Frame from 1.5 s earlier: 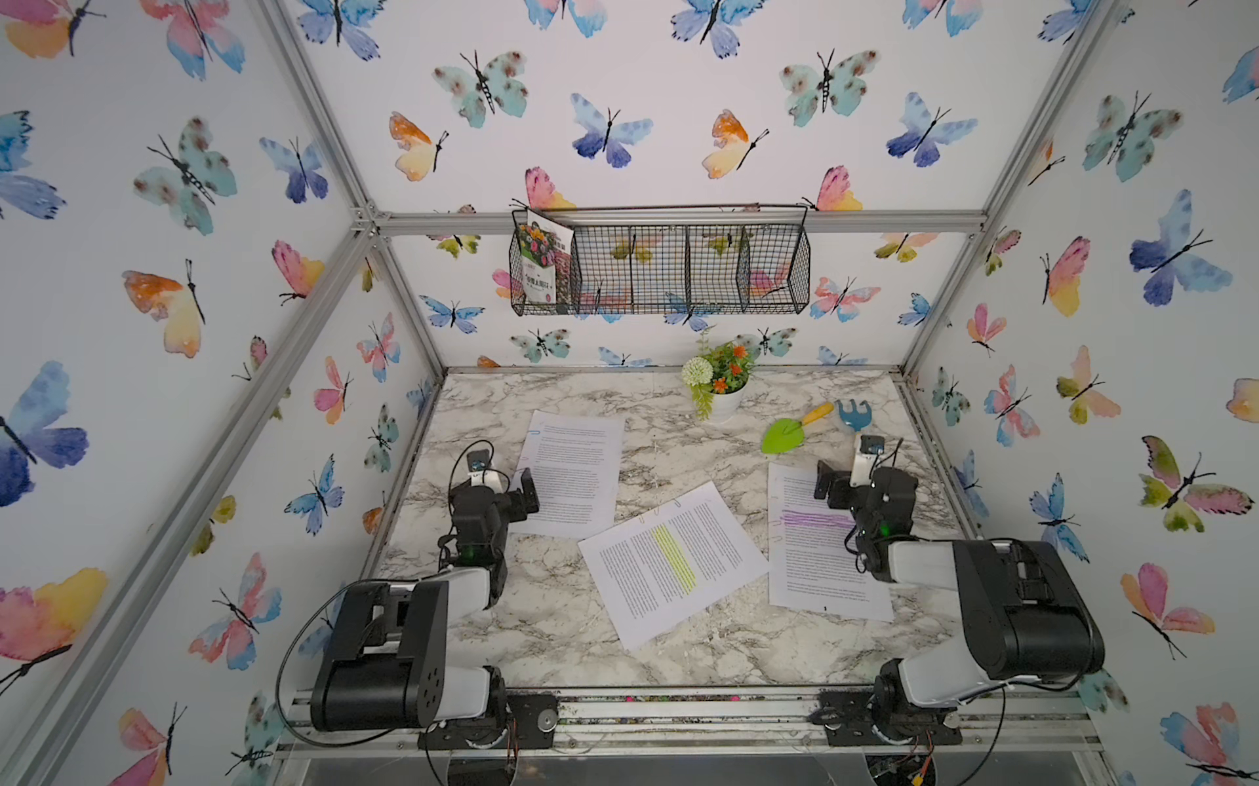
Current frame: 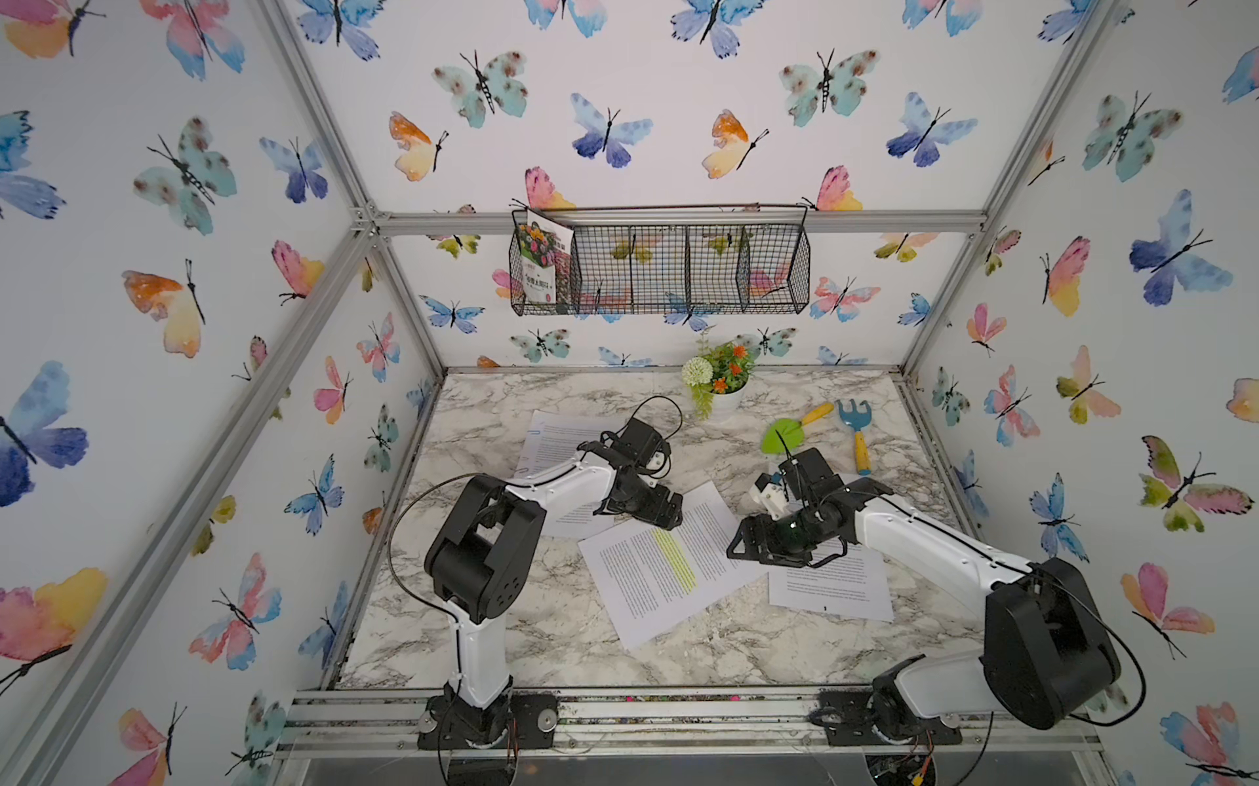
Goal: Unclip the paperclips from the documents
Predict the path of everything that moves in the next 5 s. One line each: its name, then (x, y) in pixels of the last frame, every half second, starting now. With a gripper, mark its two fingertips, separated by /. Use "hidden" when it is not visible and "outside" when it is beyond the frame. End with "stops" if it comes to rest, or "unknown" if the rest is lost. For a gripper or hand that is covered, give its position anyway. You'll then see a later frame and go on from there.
purple-highlighted document: (826, 536) (826, 536) (826, 536) (826, 536) (826, 536) (826, 536) (824, 537) (812, 537) (801, 538) stops
yellow-highlighted document: (673, 562) (659, 557) (644, 551) (639, 545) stops
robot's left gripper: (641, 509)/(680, 522) (626, 521)/(668, 532) (600, 526)/(644, 528) (586, 534)/(631, 529) (604, 476)/(648, 469) (680, 454)/(723, 454) (636, 469)/(678, 465) (628, 454)/(669, 452) (626, 473)/(667, 469) (679, 448)/(721, 446) (722, 474)/(761, 474)
robot's right gripper: (729, 555)/(759, 560) (706, 581)/(741, 592) (682, 540)/(717, 549) (673, 514)/(708, 517) (748, 469)/(786, 479) (813, 504)/(856, 525) (779, 496)/(817, 512) (759, 515)/(803, 524) (729, 524)/(765, 533) (726, 484)/(764, 493) (808, 510)/(833, 521)

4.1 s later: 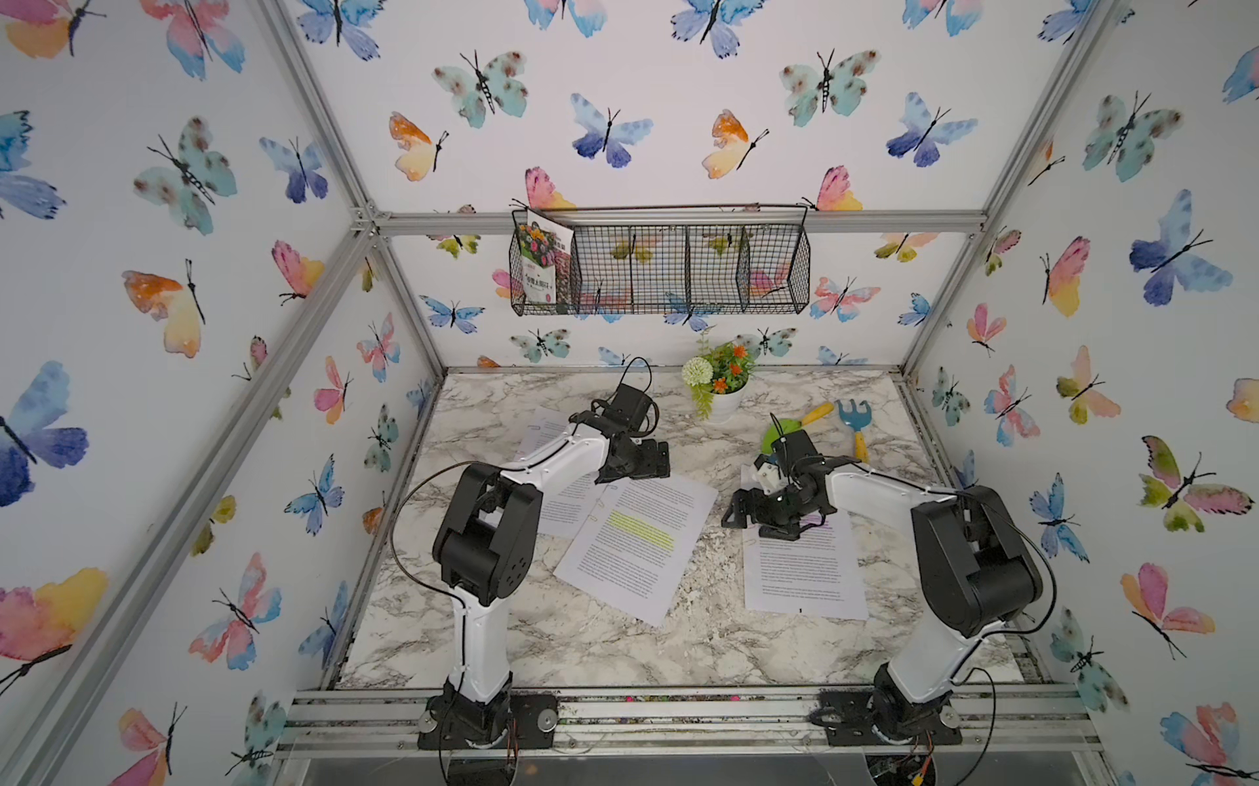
purple-highlighted document: (799, 538) (799, 538) (799, 538) (799, 538) (802, 538) (781, 519) (742, 486) (721, 460) (731, 450) (728, 443) (722, 439)
robot's left gripper: (625, 473)/(667, 469) (701, 450)/(743, 450) (723, 475)/(762, 475) (745, 481)/(782, 482) (765, 501)/(782, 498) (763, 490)/(764, 490) (751, 433)/(753, 434) (715, 429)/(716, 429) (735, 420)/(736, 421) (716, 409)/(718, 409) (691, 404)/(692, 404)
robot's right gripper: (723, 524)/(759, 534) (744, 475)/(783, 485) (809, 519)/(830, 527) (810, 533)/(818, 537) (805, 531)/(814, 535) (792, 505)/(817, 515) (779, 452)/(798, 451) (759, 447)/(767, 429) (760, 440)/(760, 415) (764, 434)/(756, 414) (770, 431)/(760, 412)

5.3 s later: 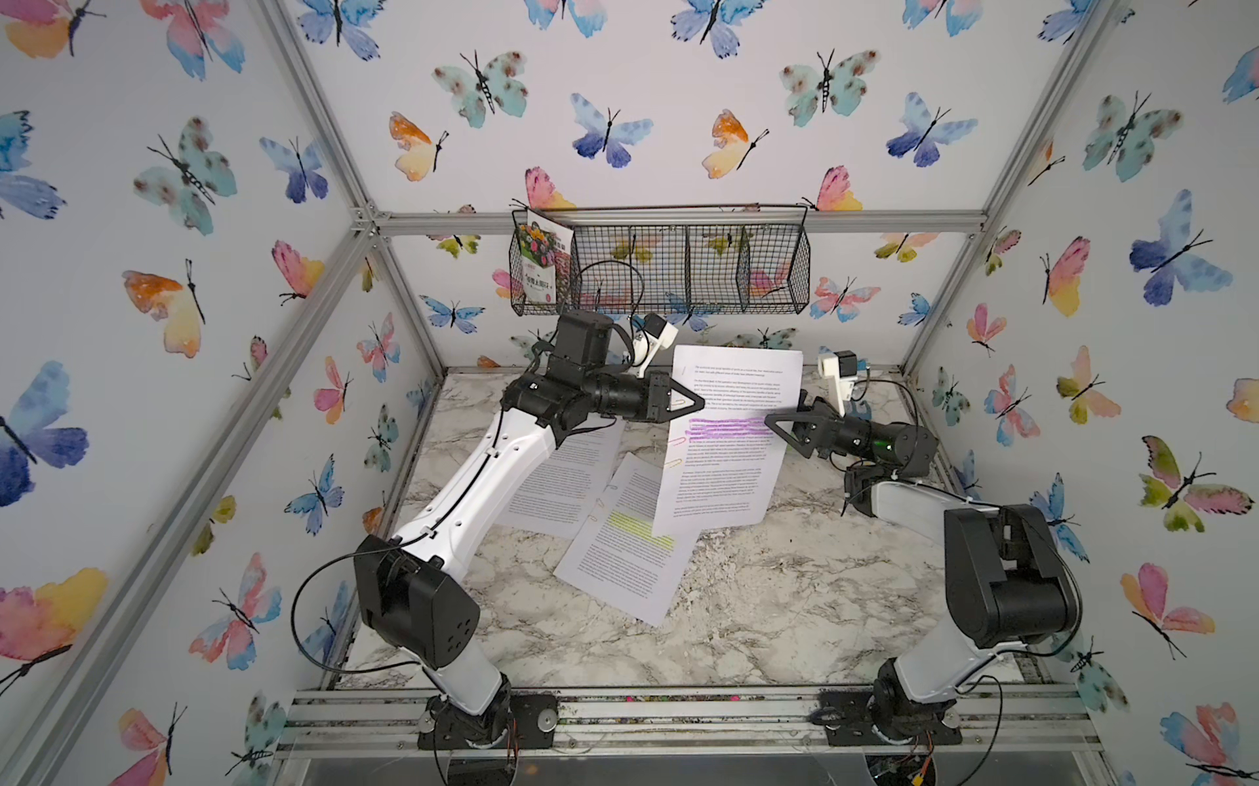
purple-highlighted document: (726, 438) (728, 428) (726, 421) (721, 415) (714, 411) (716, 413) (722, 415) (725, 418) (723, 424) (732, 423) (750, 418)
robot's left gripper: (700, 402)/(701, 402) (707, 391)/(708, 391) (718, 378)/(719, 378) (718, 378)/(719, 378) (677, 361)/(677, 361) (691, 375)/(692, 374) (666, 388)/(674, 382) (657, 385)/(663, 381) (661, 376)/(663, 374) (656, 381)/(657, 381) (628, 396)/(628, 395)
robot's right gripper: (766, 419)/(756, 401) (763, 420)/(754, 399) (759, 416)/(751, 387) (764, 402)/(752, 382) (770, 402)/(759, 386) (760, 381)/(759, 380) (759, 381)/(759, 380) (759, 381)/(758, 380) (752, 383)/(751, 382) (752, 385)/(751, 385) (768, 380)/(767, 380)

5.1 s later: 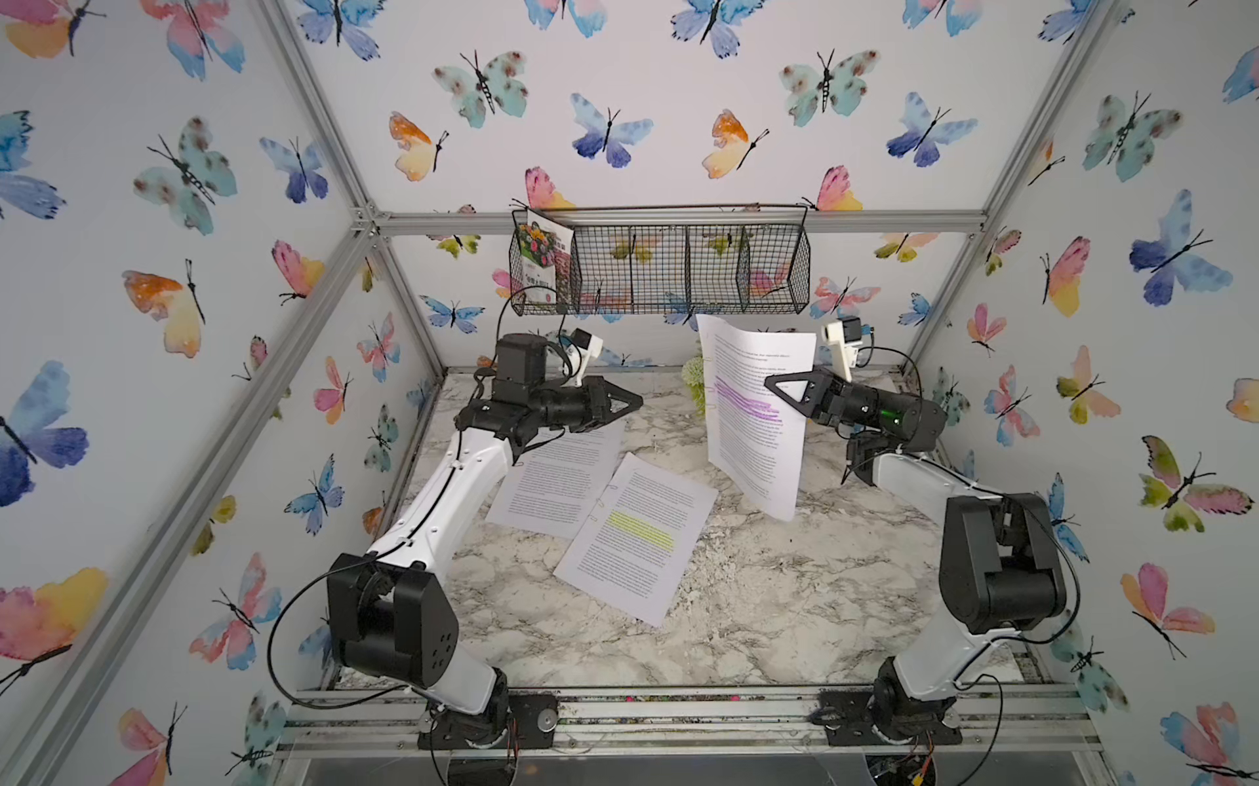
purple-highlighted document: (753, 417) (722, 442) (710, 444) (709, 443) (709, 442) (708, 439) (708, 434) (714, 433) (703, 444) (696, 443) (691, 436)
robot's left gripper: (636, 402)/(640, 400) (638, 374)/(664, 380) (634, 396)/(663, 406) (639, 395)/(659, 401) (645, 390)/(649, 391) (642, 399)/(643, 399) (611, 415)/(612, 415) (600, 413)/(630, 419) (616, 393)/(641, 414) (627, 397)/(644, 413) (639, 405)/(642, 408)
robot's right gripper: (767, 381)/(767, 381) (745, 399)/(744, 399) (732, 402)/(731, 402) (724, 401)/(723, 400) (724, 401)/(724, 400) (723, 401)/(722, 400) (731, 396)/(731, 396) (736, 398)/(736, 397) (728, 409)/(727, 408) (718, 409)/(717, 408) (715, 401)/(714, 400)

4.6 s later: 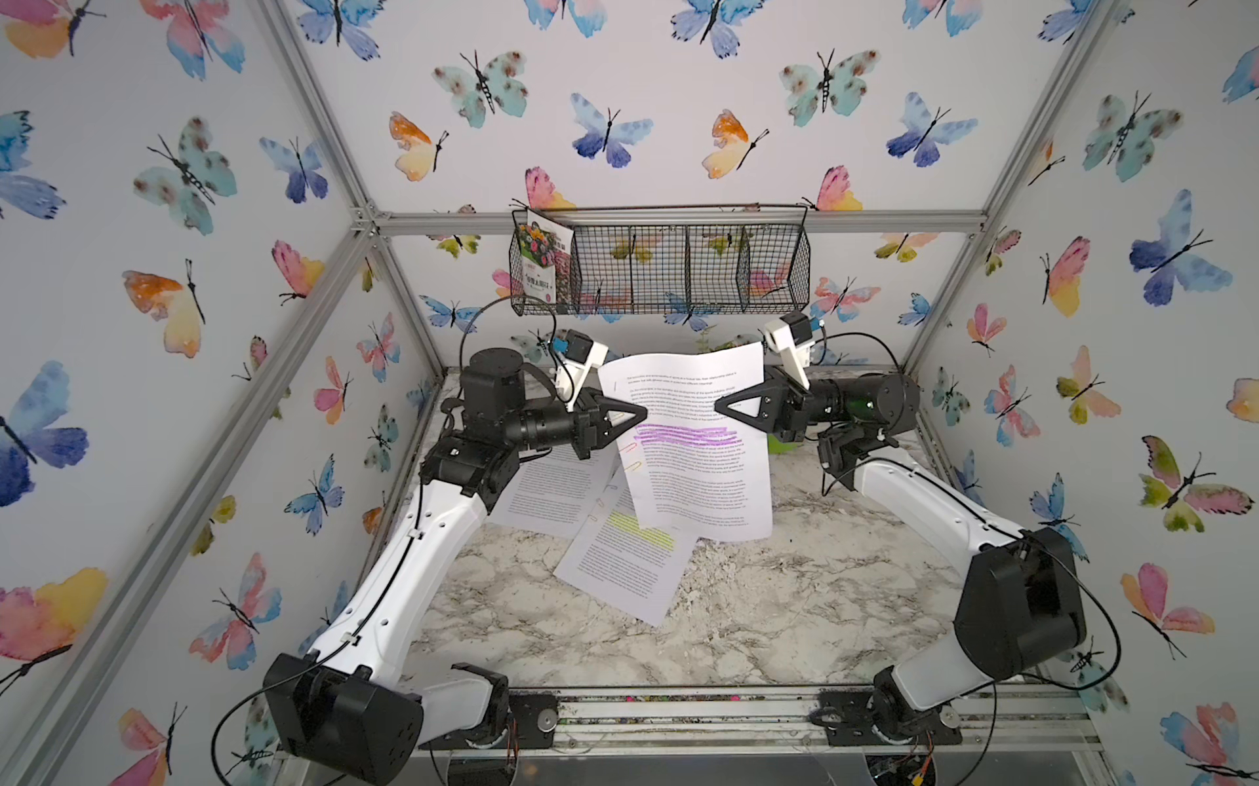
purple-highlighted document: (694, 440) (690, 434) (687, 437) (687, 438) (688, 438) (689, 437) (689, 434) (705, 427) (733, 416) (778, 411) (818, 425)
robot's left gripper: (640, 407)/(643, 410) (637, 403)/(640, 407) (634, 406)/(635, 407) (631, 411)/(632, 412) (629, 411)/(631, 413) (626, 415)/(631, 419) (620, 413)/(622, 414) (605, 411)/(607, 411) (598, 420)/(600, 420) (688, 548)/(690, 549) (718, 586)/(726, 590)
robot's right gripper: (717, 405)/(716, 404) (715, 401)/(714, 400) (714, 403)/(713, 402) (713, 403)/(713, 402) (715, 401)/(714, 401) (714, 402)/(714, 401) (716, 400)/(715, 399) (733, 391)/(732, 390) (739, 389)/(739, 388) (807, 364)/(808, 364) (827, 385)/(828, 385)

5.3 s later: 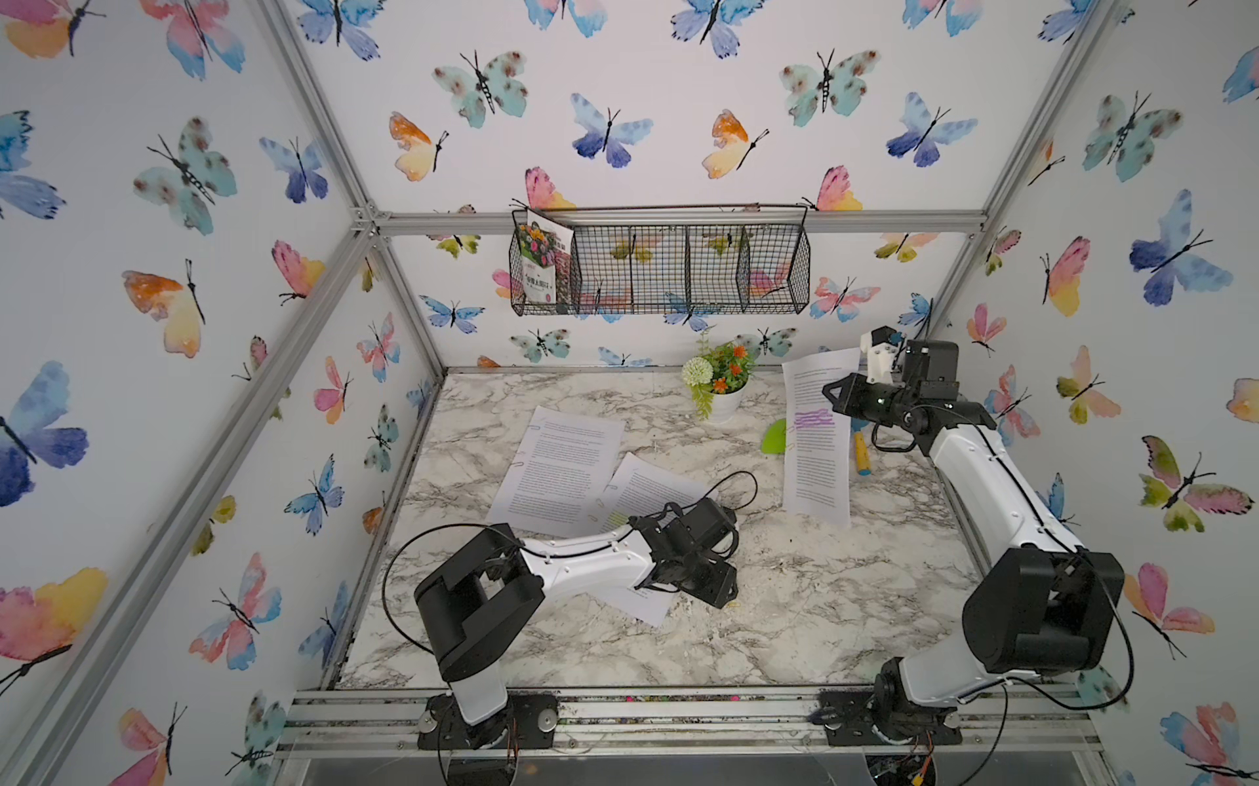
purple-highlighted document: (818, 430) (779, 428) (727, 414) (698, 420) stops
robot's left gripper: (711, 584)/(735, 595) (677, 477)/(705, 482) (602, 427)/(629, 423) (623, 410)/(648, 407) (622, 422)/(649, 420) (626, 413)/(654, 413) (628, 404)/(652, 403) (642, 410)/(656, 409) (642, 415)/(653, 414) (642, 413)/(645, 412) (635, 416)/(636, 415)
robot's right gripper: (824, 389)/(825, 390) (776, 389)/(777, 389) (729, 369)/(729, 369) (709, 376)/(709, 376) (709, 370)/(708, 369) (708, 366)/(708, 366) (705, 367)/(704, 367) (709, 363)/(708, 363) (705, 361)/(705, 361) (703, 363)/(702, 363) (707, 377)/(707, 377)

